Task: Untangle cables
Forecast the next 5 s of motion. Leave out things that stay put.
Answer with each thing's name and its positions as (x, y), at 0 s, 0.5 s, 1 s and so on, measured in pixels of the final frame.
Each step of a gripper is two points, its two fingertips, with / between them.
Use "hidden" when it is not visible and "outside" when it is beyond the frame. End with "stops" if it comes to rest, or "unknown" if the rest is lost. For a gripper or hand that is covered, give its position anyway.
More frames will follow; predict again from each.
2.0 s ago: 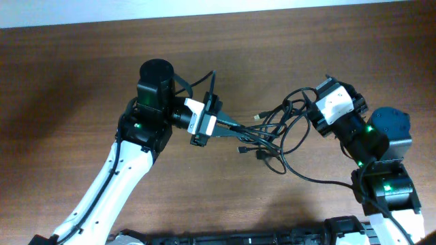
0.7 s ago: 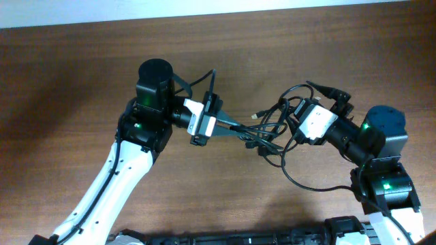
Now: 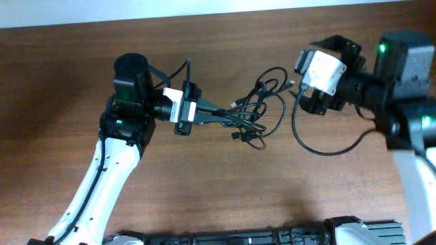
tangled black cables: (259, 110) (264, 116) (269, 124) (271, 122) (266, 117) (265, 104) (264, 92) (265, 87) (267, 86) (268, 100) (269, 114)
robot's left gripper: (233, 118)/(233, 119) (240, 124)/(240, 125) (248, 132)/(248, 133) (251, 134)/(251, 135) (252, 132)/(252, 133) (253, 135)/(253, 136) (253, 137)/(253, 138) stops
robot's right gripper: (291, 90)/(308, 46) (290, 87)/(298, 43) (288, 83)/(291, 47) (284, 81)/(285, 56) (281, 74)/(281, 74) (280, 42)/(280, 42) (280, 20)/(280, 20) (276, 8)/(276, 8) (282, 3)/(282, 3) outside (284, 8)/(302, 11)

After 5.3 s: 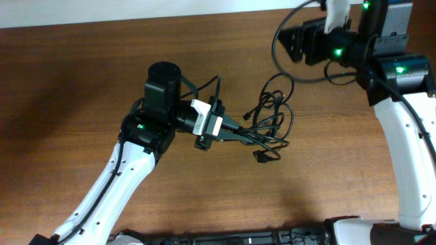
tangled black cables: (269, 122) (270, 122) (275, 125) (280, 129) (282, 130) (278, 119) (275, 108) (273, 99) (275, 96) (279, 93) (283, 91)
robot's left gripper: (254, 139)/(253, 140) (254, 138)/(254, 139) (260, 146)/(260, 147) (261, 145)/(260, 146) (267, 149)/(266, 150) (267, 146)/(267, 147) (267, 147)/(267, 148) (267, 148)/(266, 149) (267, 147)/(267, 148) (276, 146)/(275, 147) (282, 143)/(282, 144)
robot's right gripper: (278, 39)/(301, 28) (278, 82)/(295, 56) (279, 87)/(294, 59) (280, 96)/(287, 72) (283, 89)/(283, 88) (281, 74)/(281, 74) (272, 46)/(272, 46) (270, 30)/(270, 30) (270, 25)/(270, 25) (272, 16)/(272, 16) (279, 14)/(279, 14)

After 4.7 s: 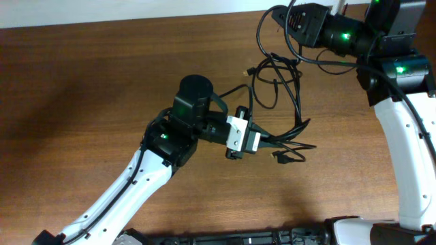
tangled black cables: (282, 91) (284, 91) (287, 109) (282, 110) (273, 92) (275, 93) (271, 92) (269, 91) (271, 93) (273, 95) (263, 89)
robot's left gripper: (282, 145)/(282, 146) (282, 143)/(282, 144) (283, 143)/(282, 144) (268, 121)/(268, 122) (261, 111)/(261, 112) (261, 111)/(261, 112) (261, 111)/(261, 112) (243, 99)/(243, 100) (247, 102)/(247, 103) (256, 115)/(256, 116) (244, 107)/(244, 108)
robot's right gripper: (274, 14)/(275, 14) (281, 12)/(281, 12) (274, 15)/(298, 24) (302, 33)/(334, 48) (290, 41)/(324, 47) (272, 47)/(301, 50) (263, 61)/(288, 65) (277, 44)/(288, 50) (261, 50)/(263, 48) (251, 56)/(266, 54) (275, 55)/(293, 59)

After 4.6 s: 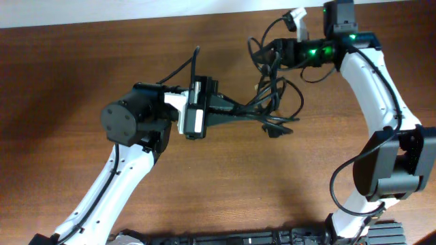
tangled black cables: (274, 95) (260, 88) (247, 82) (234, 76) (221, 70) (213, 73) (212, 79) (229, 96) (233, 96) stops
robot's left gripper: (256, 117)/(255, 118) (241, 104)/(241, 105) (210, 81)/(210, 82) (203, 78)/(204, 79) (202, 75)/(202, 76) (199, 59)/(200, 60) (204, 66)/(205, 67) (223, 98)/(223, 99) (223, 101)/(223, 102) (221, 98)/(221, 99) (215, 84)/(215, 85)
robot's right gripper: (256, 56)/(272, 57) (277, 55)/(295, 59) (279, 59)/(298, 61) (300, 66)/(323, 75) (299, 69)/(316, 76) (265, 66)/(283, 60) (242, 69)/(259, 48) (240, 65)/(260, 49) (247, 77)/(272, 69) (232, 99)/(250, 75) (229, 100)/(245, 73)

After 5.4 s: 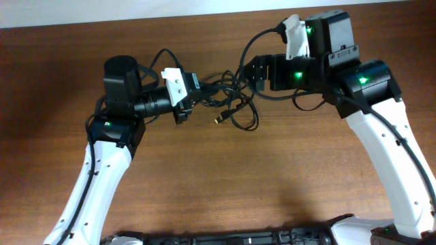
tangled black cables: (232, 97) (240, 93) (247, 89) (258, 83) (267, 77) (262, 68) (256, 56) (253, 47) (266, 50) (267, 61) (260, 71)
robot's left gripper: (217, 88)/(218, 89) (221, 87)/(221, 88) (228, 82)/(228, 83) (235, 85)/(235, 87) (232, 66)/(240, 112) (226, 64)/(243, 89) (229, 76)/(248, 90) (222, 73)/(244, 80) (214, 71)/(237, 72) (208, 61)/(234, 81) (227, 62)/(242, 101)
robot's right gripper: (245, 69)/(278, 67) (233, 68)/(262, 69) (227, 69)/(252, 73) (242, 69)/(242, 70) (269, 65)/(270, 65) (261, 63)/(261, 63) (257, 39)/(257, 39) (256, 20)/(256, 20) (264, 28)/(265, 28) (280, 48)/(281, 48) (265, 61)/(265, 61)

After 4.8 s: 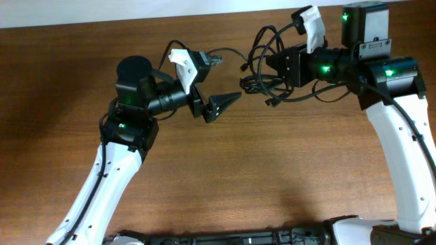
tangled black cables: (262, 69) (258, 73) (255, 76) (253, 79) (251, 79) (253, 73) (246, 65) (240, 58) (237, 56) stops
robot's left gripper: (223, 60)/(241, 95) (230, 64)/(243, 104) (233, 65)/(243, 103) (235, 66)/(245, 98) (250, 85)/(250, 85) (238, 68)/(238, 68) (218, 57)/(218, 57) (209, 54)/(209, 54) (203, 52)/(203, 52) (202, 61)/(202, 61) (196, 61)/(197, 59)
robot's right gripper: (269, 60)/(269, 59) (262, 64)/(262, 63) (261, 67)/(261, 67) (256, 70)/(256, 70) (256, 69)/(256, 69) (261, 62)/(262, 62) (263, 61)/(263, 61) (262, 61)/(262, 61) (260, 62)/(260, 62) (258, 65)/(258, 65) (258, 65)/(258, 65)

